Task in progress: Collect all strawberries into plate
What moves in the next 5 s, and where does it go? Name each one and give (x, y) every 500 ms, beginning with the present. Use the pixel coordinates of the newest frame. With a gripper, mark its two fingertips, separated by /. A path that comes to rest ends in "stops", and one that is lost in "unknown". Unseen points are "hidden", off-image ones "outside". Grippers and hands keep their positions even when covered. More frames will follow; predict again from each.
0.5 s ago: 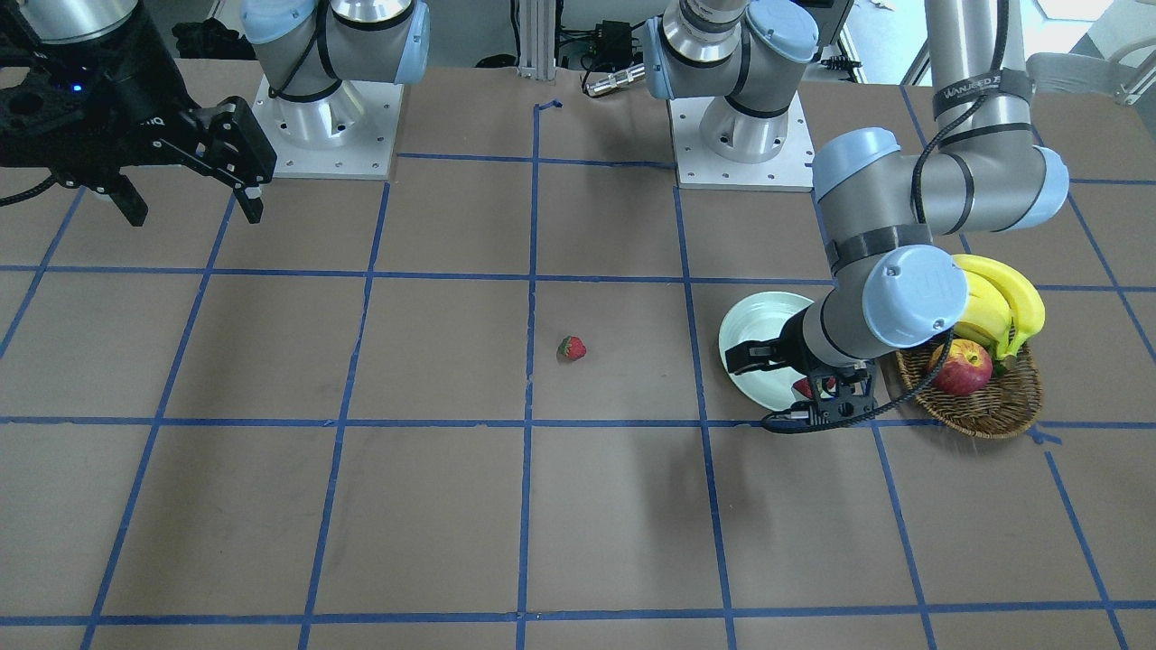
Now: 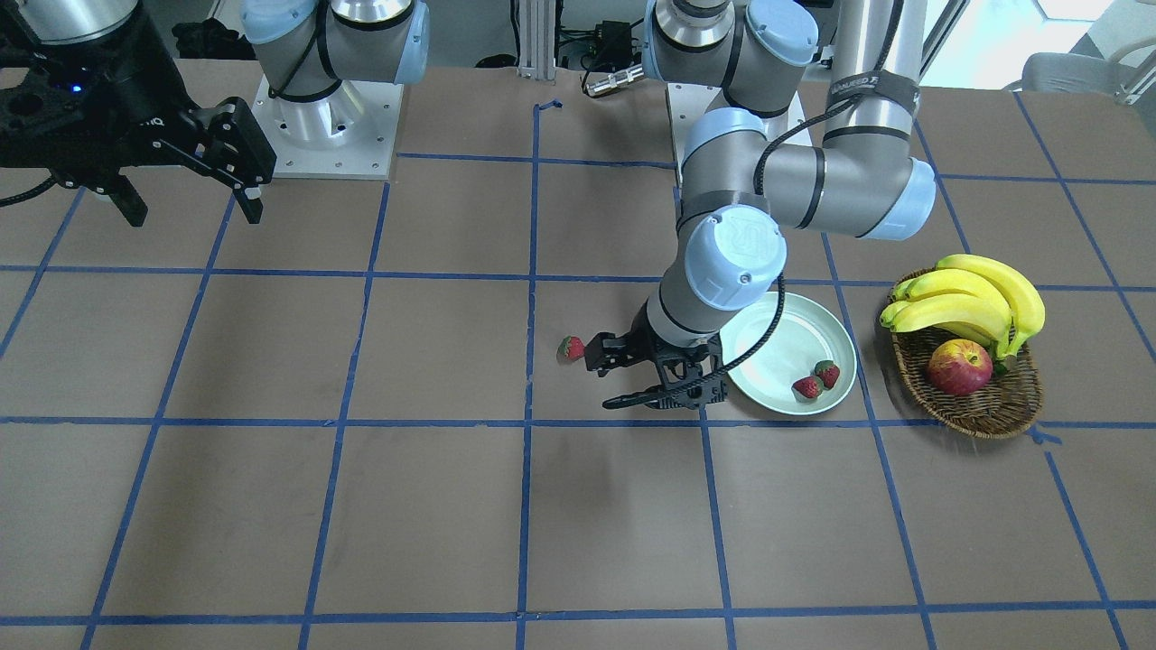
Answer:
red strawberry: (573, 348) (573, 348) (576, 349) (613, 362) (645, 372) hidden (786, 374) stops
robot's left gripper: (668, 361)/(605, 369) (612, 349)/(555, 360) (597, 345)/(554, 355) (588, 352)/(566, 357) (671, 373)/(647, 378) (768, 367)/(744, 370) (798, 357)/(757, 361) (828, 366)/(761, 371) (819, 339)/(742, 341) (833, 270)/(749, 272) (833, 221)/(749, 223)

